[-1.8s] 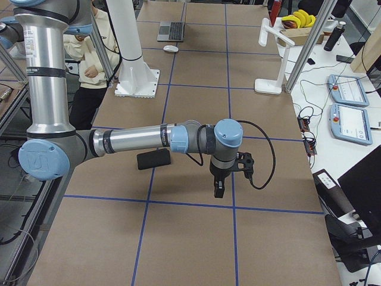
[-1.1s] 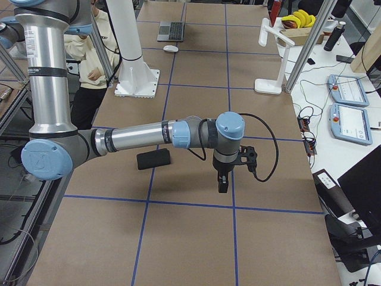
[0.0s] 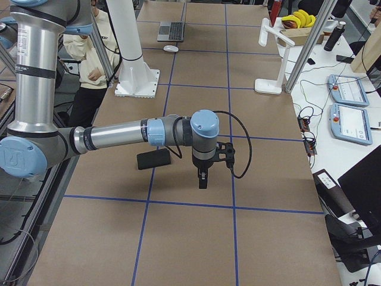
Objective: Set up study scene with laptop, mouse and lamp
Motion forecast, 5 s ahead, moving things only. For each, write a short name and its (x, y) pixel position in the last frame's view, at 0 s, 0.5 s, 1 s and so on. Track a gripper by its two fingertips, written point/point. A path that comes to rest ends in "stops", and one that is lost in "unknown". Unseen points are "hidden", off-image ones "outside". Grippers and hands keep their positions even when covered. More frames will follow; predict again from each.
grey laptop: (174, 29) (174, 29) (174, 29) (174, 29) (174, 29) (174, 29) (175, 28) (178, 27) (186, 26) (199, 26) (214, 25)
robot's left gripper: outside/(192, 2) (183, 0)/(192, 2) (184, 0)/(194, 1) (185, 5)/(195, 6) (184, 12)/(194, 14) (183, 17)/(192, 19) (186, 19)/(188, 20) (187, 18)/(187, 19) (192, 17)/(192, 17) (205, 15)/(206, 15) (220, 9)/(221, 9)
robot's right gripper: (202, 167)/(203, 187) (198, 166)/(199, 186) (197, 167)/(198, 187) (196, 167)/(197, 187) (196, 167)/(197, 187) (196, 167)/(197, 187) (196, 167)/(197, 187) (196, 167)/(196, 187) (194, 169)/(194, 189) (190, 172)/(189, 192) (188, 174)/(187, 195)

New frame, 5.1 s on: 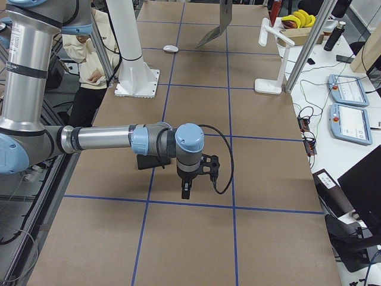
grey laptop: (219, 25) (221, 41) (224, 56) (227, 66) (230, 75) (233, 79) (235, 80) (238, 80) stops
robot's left gripper: (225, 8)/(226, 8) (235, 17)/(236, 17) (236, 34)/(237, 34) (237, 51)/(238, 51) (241, 61)/(242, 61) (249, 64)/(250, 64) (248, 70)/(249, 70) (246, 71)/(247, 71) (240, 60)/(251, 56) (233, 41)/(245, 37) (229, 25)/(237, 25)

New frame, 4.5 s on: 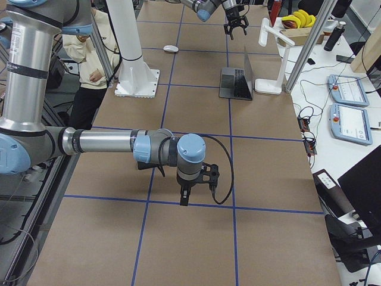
black mouse pad: (154, 159) (154, 159) (154, 159) (154, 159) (154, 159) (154, 159) (153, 159) (152, 159) (157, 157) (171, 152) (187, 140)
robot's left gripper: (234, 42)/(246, 37) (229, 25)/(237, 26) (228, 16)/(232, 18) (227, 14)/(229, 16) (225, 13)/(227, 16) (225, 13)/(227, 15) (225, 12)/(227, 14) (225, 12)/(227, 14) (225, 12)/(226, 14) (225, 11)/(226, 13) (226, 9)/(227, 11)
robot's right gripper: (187, 181)/(184, 202) (192, 179)/(191, 200) (182, 171)/(178, 191) (171, 158)/(168, 176) (164, 152)/(163, 169) (159, 155)/(159, 171) (160, 152)/(161, 169) (161, 153)/(161, 167) (160, 159)/(160, 161) (170, 152)/(170, 152) (199, 135)/(199, 135)

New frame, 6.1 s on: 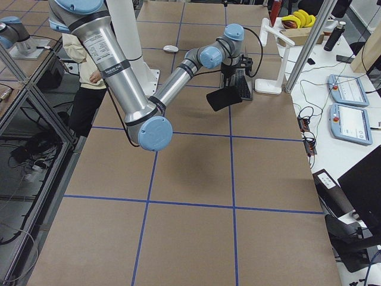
black mouse pad: (224, 98) (224, 94) (225, 91) (223, 110) stops
robot's left gripper: (226, 8)/(226, 10) (225, 8)/(226, 10) (225, 8)/(226, 10) (225, 8)/(226, 10) (223, 8)/(224, 10) (212, 14)/(213, 17) (203, 28)/(203, 32) (189, 43)/(188, 49) (181, 47)/(178, 52) (176, 48)/(173, 54) (173, 49)/(170, 55)
robot's right gripper: (225, 90)/(225, 91) (225, 83)/(225, 83) (227, 82)/(227, 82) (228, 79)/(228, 86) (226, 84)/(226, 94) (224, 114)/(228, 125) (216, 145)/(223, 158) (210, 160)/(219, 175) (209, 166)/(219, 181) (209, 168)/(218, 183) (209, 170)/(219, 185)

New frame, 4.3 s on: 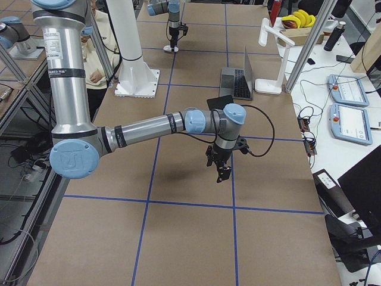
white computer mouse: (171, 49) (171, 49) (171, 49) (173, 50) (181, 55) (188, 60) (197, 69) (206, 82) (214, 94) (214, 98) (215, 103)
robot's left gripper: (177, 48)/(174, 54) (174, 48)/(171, 54) (171, 50)/(169, 55) (171, 50)/(170, 54) (179, 52)/(178, 54) (188, 60)/(187, 63) (195, 72)/(195, 76) (204, 86)/(205, 90) (212, 95)/(214, 100) (213, 100)/(214, 104) (213, 96)/(215, 102)
robot's right gripper: (209, 167)/(218, 182) (209, 170)/(218, 185) (210, 170)/(219, 185) (210, 170)/(219, 185) (209, 174)/(217, 191) (206, 181)/(213, 200) (206, 178)/(212, 197) (211, 173)/(216, 193) (212, 173)/(217, 192) (213, 171)/(218, 190) (216, 172)/(223, 191)

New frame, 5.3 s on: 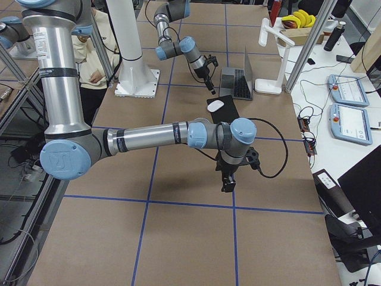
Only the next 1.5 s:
robot's left gripper: (214, 88)/(215, 95) (216, 61)/(216, 68) (222, 39)/(222, 47) (226, 18)/(225, 24)
robot's right gripper: (218, 172)/(224, 190) (218, 173)/(223, 193) (217, 176)/(222, 196) (215, 179)/(218, 200)

